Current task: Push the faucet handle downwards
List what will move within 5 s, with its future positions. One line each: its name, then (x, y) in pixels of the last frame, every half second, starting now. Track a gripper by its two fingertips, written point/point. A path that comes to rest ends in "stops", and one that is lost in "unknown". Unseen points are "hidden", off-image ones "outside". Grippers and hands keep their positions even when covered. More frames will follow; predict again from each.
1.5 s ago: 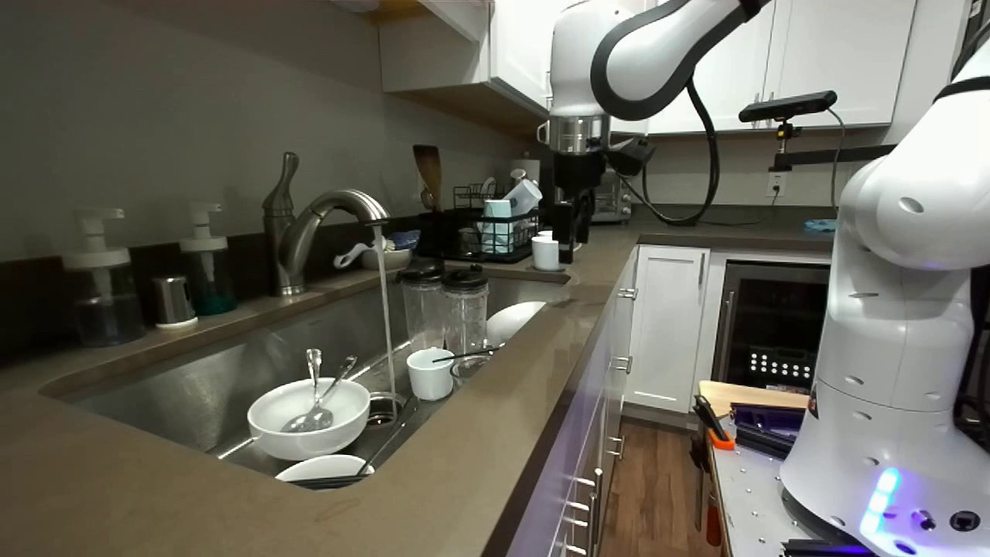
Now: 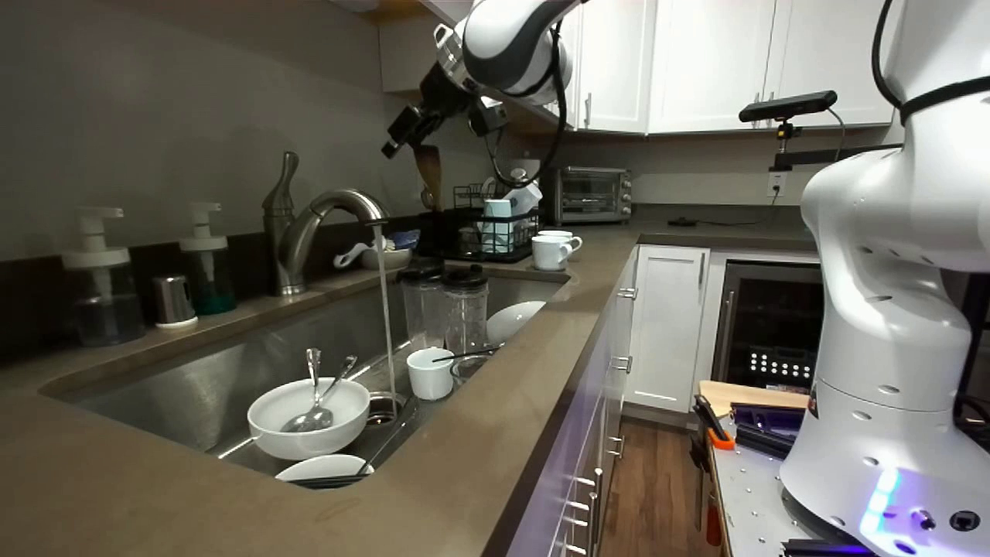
gripper: (410, 148)/(387, 156) (374, 126)/(350, 137) (369, 129)/(346, 140) (357, 123)/(335, 138) (335, 106)/(312, 123) (292, 111)/(276, 122) (282, 127)/(280, 129) (265, 131)/(263, 132) (273, 142)/(271, 143) (271, 152)/(269, 152) (268, 159)/(267, 160)

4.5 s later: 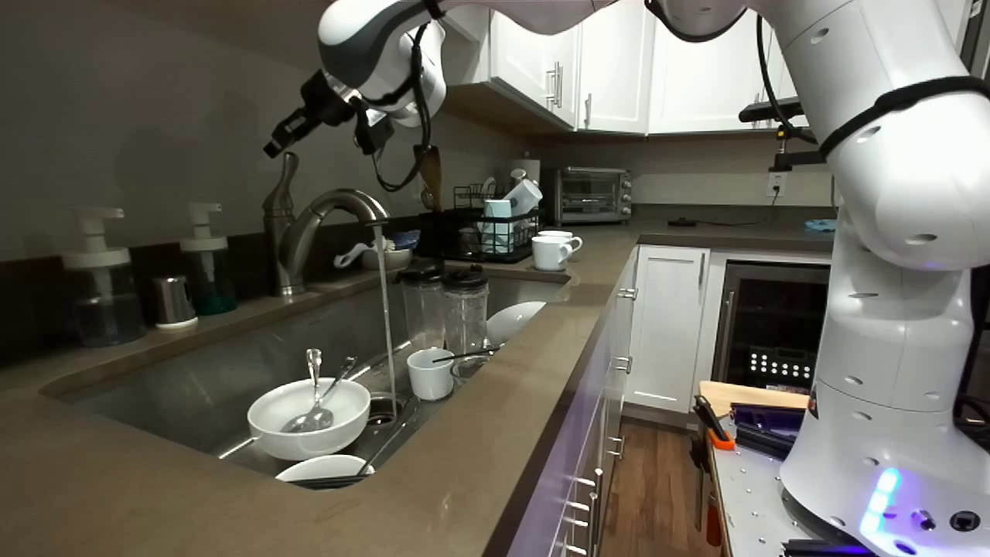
gripper: (270, 153)/(269, 153) (268, 159)/(267, 160) (268, 159)/(267, 160) (263, 163)/(262, 164) (272, 166)/(271, 167) (286, 146)/(285, 147) (293, 136)/(291, 137) (285, 145)/(284, 146) (284, 156)/(282, 157) (282, 161)/(280, 162) (287, 166)/(285, 167)

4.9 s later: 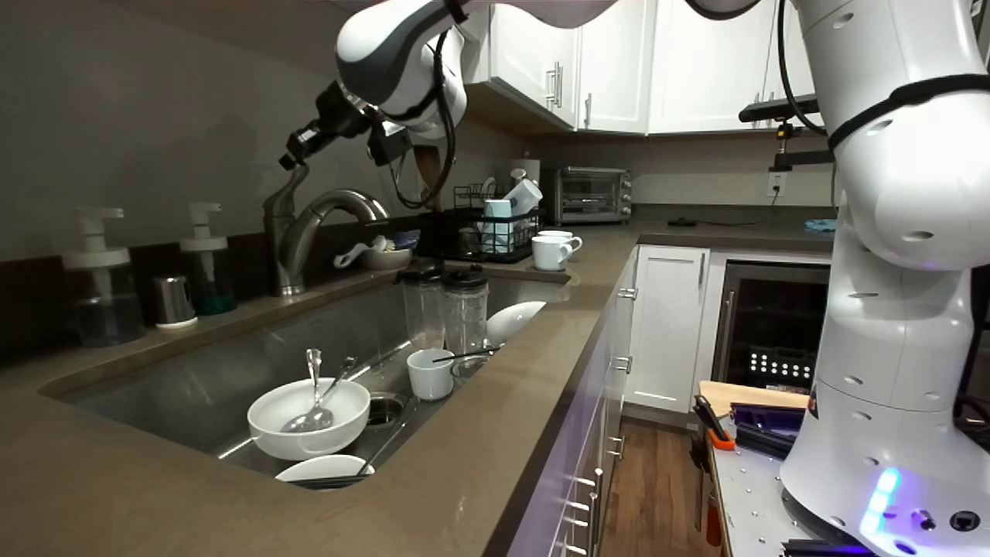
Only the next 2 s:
gripper: (285, 166)/(284, 167) (288, 162)/(286, 162) (319, 157)/(317, 158) (355, 178)/(354, 179) (394, 187)/(393, 188)

